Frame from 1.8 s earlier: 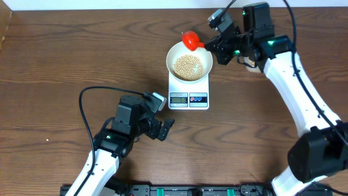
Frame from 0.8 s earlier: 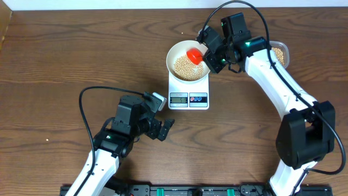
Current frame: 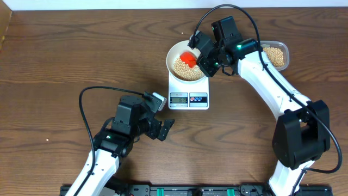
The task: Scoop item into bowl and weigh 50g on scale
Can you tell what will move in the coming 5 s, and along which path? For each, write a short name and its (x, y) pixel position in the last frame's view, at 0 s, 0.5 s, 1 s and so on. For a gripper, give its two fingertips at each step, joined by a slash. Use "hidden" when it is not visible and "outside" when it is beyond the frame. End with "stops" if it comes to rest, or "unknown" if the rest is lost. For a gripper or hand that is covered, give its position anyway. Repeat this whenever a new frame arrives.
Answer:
red plastic scoop: (192, 61) (192, 62) (198, 54) (197, 53) (196, 52) (206, 42) (225, 38) (206, 48) (197, 55) (195, 58) (192, 61)
robot's right gripper: (198, 63)/(198, 63) (199, 63)/(199, 63) (207, 55)/(207, 55) (208, 53)/(208, 53) (207, 53)/(207, 53) (219, 43)/(219, 43) (242, 41)/(242, 41) (217, 48)/(217, 48) (203, 57)/(203, 57) (204, 59)/(204, 59) (200, 62)/(200, 62)

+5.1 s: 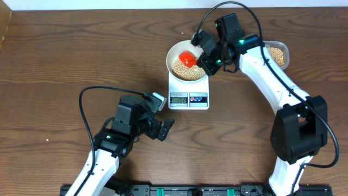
red plastic scoop: (191, 61) (190, 63) (191, 62) (195, 55) (200, 49) (217, 40) (258, 38) hidden hidden hidden hidden
robot's right gripper: (198, 64)/(198, 64) (196, 67)/(196, 67) (199, 64)/(199, 64) (206, 56)/(206, 56) (213, 49)/(213, 49) (228, 41)/(228, 41) (275, 39)/(275, 39) (291, 52)/(291, 52) (276, 55)/(276, 55) (275, 48)/(275, 48) (275, 51)/(275, 51)

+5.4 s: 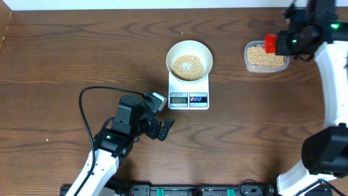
red plastic scoop: (275, 44) (284, 46) (282, 57) (282, 60) (281, 63) stops
robot's right gripper: (280, 46)/(280, 46) (286, 45)/(288, 46) (280, 44)/(290, 54) (279, 51)/(299, 66) (282, 58)/(303, 74) (291, 66)/(313, 80) (308, 48)/(339, 56) (307, 63)/(343, 70) (311, 67)/(347, 76) (285, 87)/(324, 85) (262, 104)/(296, 100)

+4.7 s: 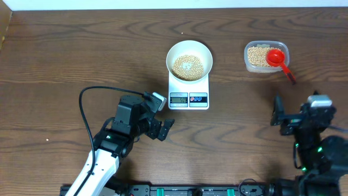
robot's left gripper: (152, 107)/(173, 121) (152, 107)/(173, 121) (152, 107)/(173, 121) (152, 107)/(173, 121) (152, 107)/(173, 121) (152, 107)/(173, 121) (151, 105)/(173, 120) (127, 97)/(153, 106) (87, 108)/(118, 107) (86, 118)/(116, 114) (84, 114)/(114, 110)
robot's right gripper: (275, 95)/(312, 93) (259, 107)/(292, 103) (255, 111)/(286, 107) stops

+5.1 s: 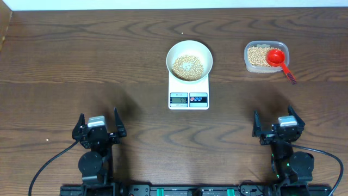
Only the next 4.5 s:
robot's left gripper: (84, 113)/(114, 109) (89, 115)/(119, 112) (75, 105)/(109, 100) (60, 111)/(100, 104) (64, 108)/(102, 101) (81, 111)/(113, 105) (85, 113)/(115, 109) stops

